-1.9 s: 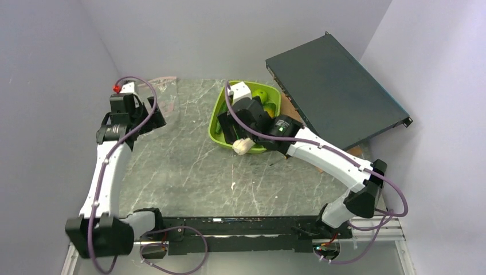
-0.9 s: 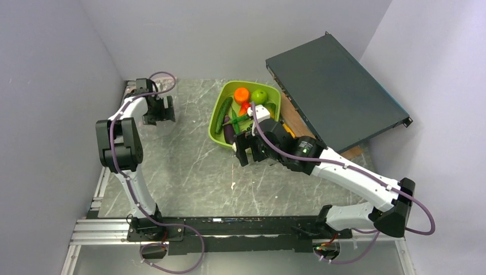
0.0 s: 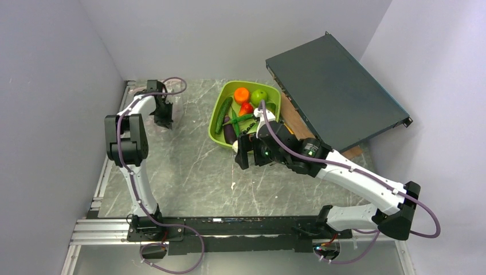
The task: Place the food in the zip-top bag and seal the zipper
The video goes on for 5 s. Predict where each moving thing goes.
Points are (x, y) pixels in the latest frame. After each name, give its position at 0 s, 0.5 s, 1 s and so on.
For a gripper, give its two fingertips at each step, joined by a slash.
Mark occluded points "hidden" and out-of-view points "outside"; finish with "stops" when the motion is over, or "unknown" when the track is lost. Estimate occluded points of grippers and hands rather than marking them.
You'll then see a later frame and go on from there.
clear zip-top bag with pink zipper: (154, 106) (160, 128) (170, 152) (176, 169) (175, 169) (177, 170) (180, 174) (184, 176) (191, 169) stops
robot's left gripper: (171, 128)/(172, 128) (172, 132)/(172, 132) (192, 172)/(197, 171) (168, 134)/(190, 128) (158, 126)/(175, 121) (177, 134)/(189, 131) (181, 137)/(192, 137) (186, 140)/(186, 140) (166, 131)/(166, 131) (169, 139)/(184, 135) (172, 147)/(184, 144)
robot's right gripper: (237, 159)/(259, 152) (246, 157)/(269, 149) (242, 161)/(264, 151) (242, 163)/(263, 153) (240, 166)/(261, 155) (232, 163)/(253, 152) (231, 164)/(251, 153) (231, 165)/(252, 154) stops

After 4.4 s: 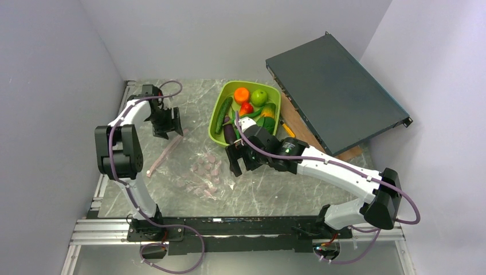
clear zip-top bag with pink zipper: (191, 169) (191, 169) (188, 162) (131, 131) (140, 136) (169, 148) (172, 146) (173, 144) (177, 143) stops
robot's left gripper: (169, 137)/(182, 134) (172, 147)/(185, 144) (169, 142)/(169, 142) (87, 123)/(87, 123) (179, 144)/(179, 144) (199, 130)/(199, 130) (202, 132)/(202, 132) (200, 131)/(202, 130) (188, 121)/(199, 124) (195, 132)/(202, 135) (196, 134)/(202, 137)
robot's right gripper: (231, 168)/(252, 157) (231, 169)/(251, 158) (230, 169)/(251, 158) (228, 169)/(248, 158) (218, 167)/(237, 159) (206, 153)/(223, 149) (196, 154)/(209, 149) (197, 154)/(198, 154) stops

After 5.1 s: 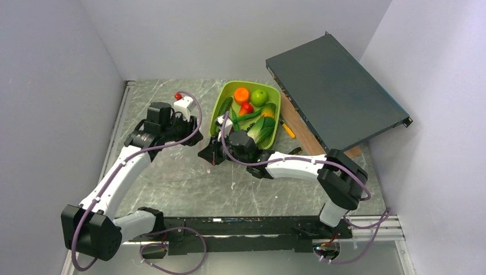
clear zip-top bag with pink zipper: (180, 144) (181, 147) (182, 149) (180, 147) (179, 147) (180, 149) (185, 153) (190, 153) (192, 151) (188, 144) (186, 143)
robot's left gripper: (196, 134)/(203, 137) (194, 137)/(201, 140) (197, 140)/(197, 140) (193, 138)/(193, 138) (193, 137)/(193, 137) (193, 138)/(193, 138) (188, 136)/(199, 142) (193, 139)/(199, 143) (193, 141)/(197, 143) (183, 136)/(183, 136) (175, 133)/(175, 133)
robot's right gripper: (199, 153)/(199, 153) (199, 155)/(199, 155) (197, 155)/(198, 154) (203, 145)/(210, 144) (196, 139)/(204, 138) (196, 144)/(196, 144) (198, 143)/(198, 143) (201, 142)/(201, 142) (198, 137)/(199, 138) (201, 138)/(201, 138) (212, 143)/(212, 143)

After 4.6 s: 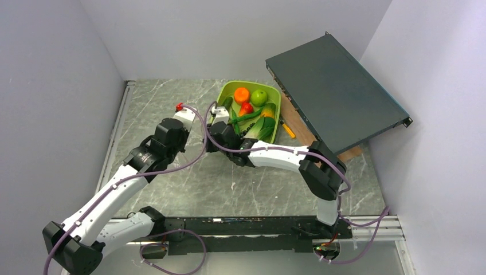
clear zip-top bag with pink zipper: (187, 142) (186, 144) (184, 145) (181, 147) (176, 146) (170, 143) stops
bok choy with white stalk: (254, 136) (254, 136) (254, 136) (254, 136) (254, 136) (254, 136) (254, 135) (249, 130) (236, 123) (233, 124) (231, 120)
robot's right gripper: (204, 140)/(204, 140) (207, 142)/(207, 142) (201, 142)/(201, 142) (197, 141)/(197, 141) (197, 145)/(204, 143) (224, 135)/(241, 125) (254, 141)/(269, 125) (241, 144)/(253, 128) (227, 127)/(240, 113) (244, 129)/(252, 112) (241, 131)/(245, 119)

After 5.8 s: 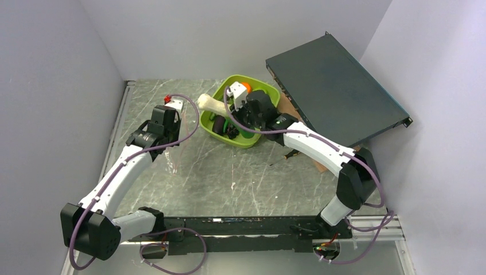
clear zip-top bag with pink zipper: (170, 143) (170, 143) (169, 139) (167, 136) (163, 134) (159, 134) (162, 136) (171, 144) (175, 147) (175, 147) (181, 144)
bok choy with white stalk: (228, 115) (211, 145) (206, 147) (201, 149) (200, 147) (200, 150) (198, 153) (195, 155) (192, 155) (188, 151) (189, 143)
robot's left gripper: (172, 137)/(172, 137) (174, 135)/(174, 135) (174, 133)/(174, 133) (180, 133)/(180, 133) (186, 135)/(186, 135) (189, 137)/(189, 137) (192, 137)/(192, 137) (192, 137)/(192, 137) (192, 137)/(192, 137) (192, 137)/(192, 137) (194, 134)/(194, 134)
robot's right gripper: (234, 118)/(236, 117) (214, 152)/(215, 152) (203, 164)/(204, 166) (204, 158)/(205, 160) (196, 149)/(198, 149) (198, 152)/(199, 152) (198, 149)/(205, 146) (201, 155)/(211, 148) (190, 173)/(206, 158) (200, 158)/(201, 157) (192, 140)/(192, 140)

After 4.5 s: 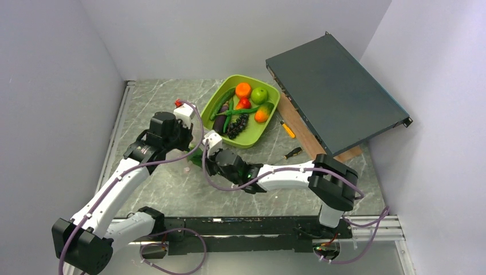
clear zip-top bag with pink zipper: (175, 147) (181, 144) (183, 144) (178, 153) (183, 155) (190, 155) (190, 149) (186, 146) (180, 142) (172, 134) (177, 147)
bok choy with white stalk: (188, 151) (189, 143) (189, 142) (173, 160) (183, 159) (190, 157) (192, 149) (187, 147) (181, 145) (174, 138) (178, 151)
robot's left gripper: (192, 137)/(192, 137) (194, 134)/(194, 134) (195, 135)/(195, 135) (193, 135)/(193, 135) (196, 136)/(196, 136) (195, 135)/(195, 135) (192, 133)/(192, 133) (175, 130)/(175, 130) (173, 130)/(173, 130) (164, 126)/(164, 126) (173, 129)/(173, 129)
robot's right gripper: (200, 158)/(201, 157) (192, 140)/(192, 140) (187, 141)/(188, 141) (179, 164)/(188, 162) (194, 155)/(207, 148) (198, 144)/(206, 141) (195, 133)/(197, 132) (194, 128)/(206, 124) (185, 151)/(200, 139) (173, 110)/(173, 110) (178, 120)/(185, 117)

